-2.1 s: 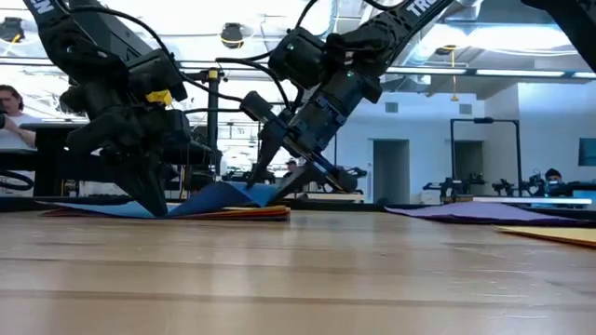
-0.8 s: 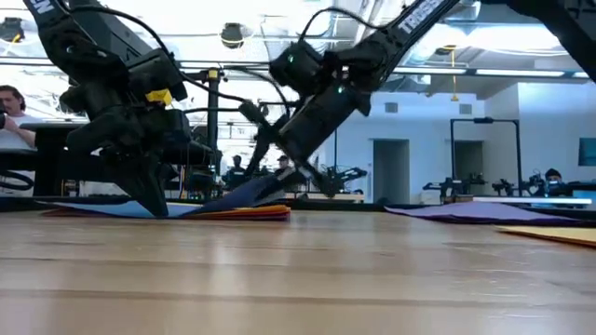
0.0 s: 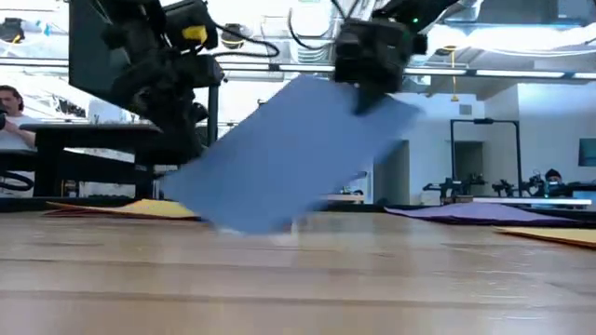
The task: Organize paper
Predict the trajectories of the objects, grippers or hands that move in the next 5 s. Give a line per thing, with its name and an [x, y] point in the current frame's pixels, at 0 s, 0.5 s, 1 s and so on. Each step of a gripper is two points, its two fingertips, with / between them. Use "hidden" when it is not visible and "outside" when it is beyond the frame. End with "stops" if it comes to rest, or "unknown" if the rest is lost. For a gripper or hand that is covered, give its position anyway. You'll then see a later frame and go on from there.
blue paper sheet: [284, 154] [359, 192] [353, 200] [345, 200] [340, 201] [341, 206] [323, 215] [319, 217] [332, 216] [341, 216] [346, 216]
yellow paper sheet: [166, 208] [166, 208] [145, 208] [129, 207] [121, 207] stops
stack of mixed colored paper: [167, 213] [167, 213] [148, 212] [131, 212] [121, 211] stops
left gripper: [191, 165]/[197, 163] [193, 193]/[198, 191] [163, 210]/[170, 209] [139, 213]/[145, 213] [125, 212]/[132, 212] [126, 212]/[133, 212] [133, 208]/[139, 208] stops
right gripper: [357, 114]/[361, 112] [370, 182]/[374, 180] [362, 199]/[366, 196] [353, 199]/[357, 195] [346, 188]/[350, 185] [342, 169]/[347, 167] [334, 167]/[343, 165] [321, 208]/[326, 206] [333, 216]/[338, 215] [338, 217]/[344, 216] [330, 204]/[336, 206]

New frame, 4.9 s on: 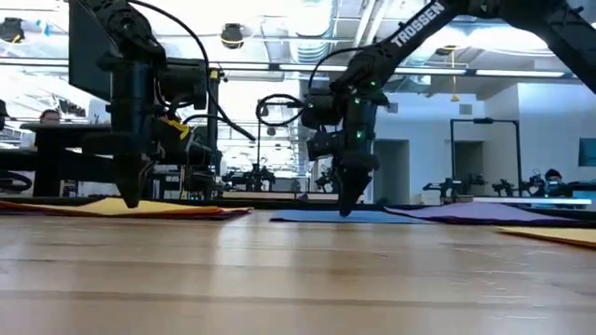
yellow paper sheet: [119, 207] [119, 207] [127, 207] [140, 207] [140, 207] [141, 208] [144, 208] stops
stack of mixed colored paper: [121, 211] [121, 211] [128, 211] [139, 212] stops
left gripper: [129, 207]/[136, 207] [143, 201]/[149, 201] [142, 215]/[149, 215] [154, 215]/[161, 215] [154, 215]/[161, 215] [154, 215]/[161, 215] [154, 214]/[161, 214] [156, 215]/[163, 215] [159, 216]/[167, 216] stops
right gripper: [343, 217]/[347, 215] [278, 154]/[290, 168] [229, 177]/[258, 187] [244, 195]/[264, 213] [239, 191]/[258, 208] [233, 192]/[253, 211] [228, 196]/[247, 218] [224, 196]/[244, 218] [221, 192]/[241, 213] [217, 188]/[239, 207] [215, 190]/[237, 210]

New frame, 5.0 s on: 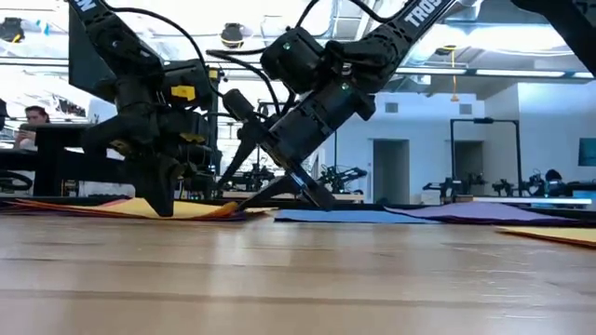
right gripper: [215, 190]/[237, 210] [219, 189]/[240, 210] [223, 189]/[244, 210] [226, 191]/[247, 212] [227, 193]/[248, 213] [226, 190]/[247, 210] [225, 188]/[246, 207] [224, 188]/[245, 207] [224, 192]/[244, 212] [225, 196]/[244, 214] [225, 197]/[246, 210]

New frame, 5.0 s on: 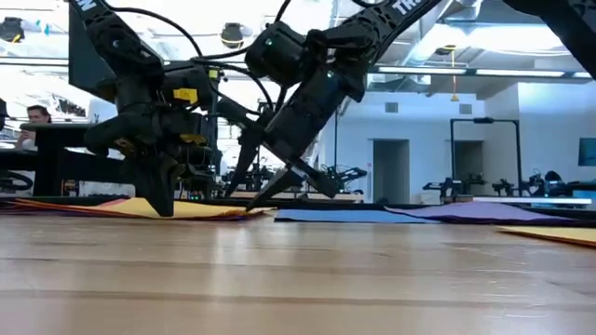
yellow paper sheet: [148, 208] [148, 208] [148, 208] [155, 204] [147, 206] [140, 207] [233, 169] [438, 61] [522, 147] [573, 203] [575, 213]
left gripper: [163, 217]/[170, 217] [163, 217]/[170, 217] [163, 217]/[170, 217] [163, 217]/[170, 217] [163, 217]/[170, 217] [150, 208]/[156, 208] [194, 105]/[198, 103] [200, 80]/[205, 78] [211, 74]/[216, 71] [218, 70]/[223, 67] [218, 70]/[223, 67]
right gripper: [225, 197]/[246, 210] [233, 199]/[253, 213] [223, 195]/[244, 208] [222, 182]/[237, 201] [223, 193]/[238, 215] [232, 204]/[237, 206] [304, 99]/[311, 101] outside outside outside outside

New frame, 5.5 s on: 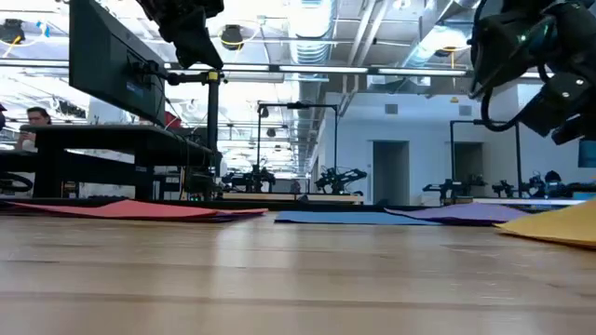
stack of mixed colored paper: [136, 210] [136, 210] [136, 210] [136, 210] [135, 210] [134, 209] [133, 209] [133, 209] [137, 209] [142, 210] [148, 210]
left gripper: [218, 70]/[223, 67] [195, 102]/[200, 100] [180, 135]/[186, 133] [176, 169]/[181, 167] [174, 190]/[179, 188] [175, 191]/[180, 189] [177, 191]/[182, 189] [181, 201]/[186, 199] [183, 208]/[190, 207] [184, 212]/[192, 211] [184, 212]/[192, 211]
right gripper: outside outside [339, 106]/[357, 127] [275, 157]/[295, 172] [231, 190]/[252, 204] [219, 186]/[241, 203] [216, 178]/[240, 193] [220, 187]/[243, 199] [224, 193]/[243, 210] [227, 197]/[243, 216] [227, 198]/[244, 217]

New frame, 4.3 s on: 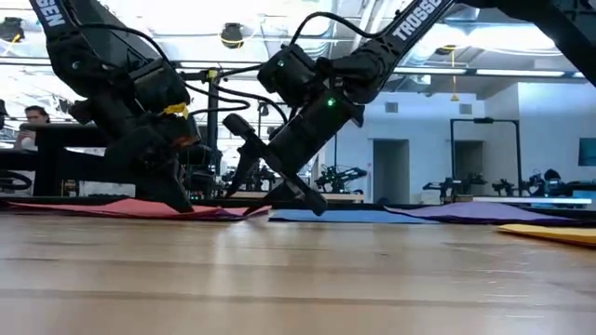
stack of mixed colored paper: [140, 209] [146, 210] [152, 210] [159, 210] [155, 211] [113, 212] stops
left gripper: [184, 212]/[192, 211] [184, 212]/[192, 211] [184, 211]/[193, 210] [184, 210]/[192, 210] [183, 210]/[191, 210] [183, 215]/[190, 214] [184, 215]/[191, 214] [184, 214]/[191, 213] [185, 215]/[191, 214] [189, 206]/[195, 204] [192, 196]/[198, 195]
right gripper: [226, 197]/[243, 216] [227, 198]/[243, 217] [228, 198]/[244, 217] [228, 198]/[244, 218] [227, 196]/[244, 215] [222, 187]/[243, 203] [221, 191]/[242, 208] [225, 199]/[246, 216] [225, 192]/[247, 208] [231, 188]/[248, 206] [237, 189]/[250, 209]

